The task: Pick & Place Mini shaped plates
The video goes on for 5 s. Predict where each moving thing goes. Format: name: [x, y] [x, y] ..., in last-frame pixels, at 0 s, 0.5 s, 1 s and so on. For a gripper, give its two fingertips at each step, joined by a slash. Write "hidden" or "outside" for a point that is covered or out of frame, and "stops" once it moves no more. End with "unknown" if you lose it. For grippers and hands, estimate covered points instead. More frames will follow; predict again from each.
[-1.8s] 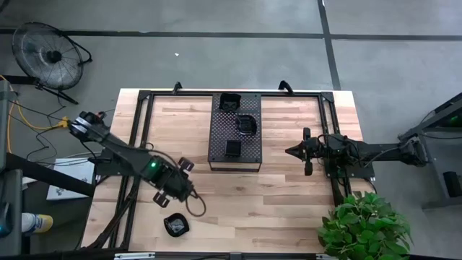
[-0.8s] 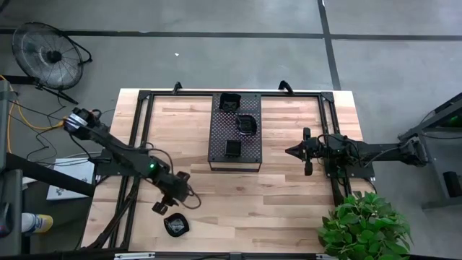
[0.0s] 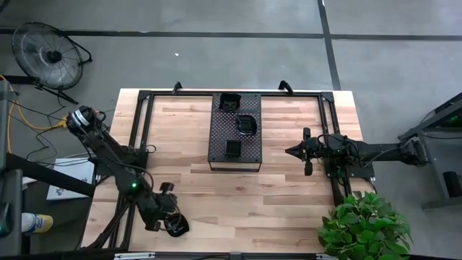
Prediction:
small black plate: [176, 225] [176, 225] [176, 226] [173, 228] [183, 225] [206, 212] [223, 190] [239, 159] [243, 135] [247, 121] [250, 120]
robot's left gripper: [175, 211]/[173, 217] [176, 213]/[175, 219] [176, 215]/[175, 221] [176, 218]/[176, 218] [184, 216]/[184, 216] [207, 200]/[207, 200] [224, 176]/[224, 176] [236, 144]/[236, 144] [238, 114]/[238, 114] [243, 108]/[243, 108] [247, 108]/[247, 108]

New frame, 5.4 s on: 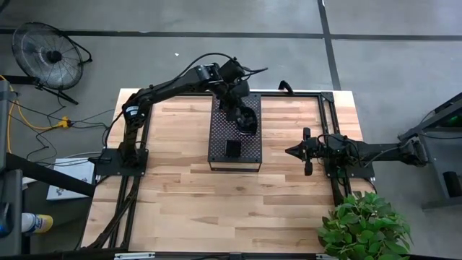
robot's left gripper: [245, 107]/[245, 107] [243, 109]/[243, 109] [243, 110]/[243, 110] [243, 111]/[243, 111] [244, 112]/[244, 113] [245, 110]/[245, 112] [245, 101]/[245, 105] [233, 107]/[231, 111] [208, 126]/[208, 130] [181, 134]/[182, 138] [180, 128]/[181, 132]

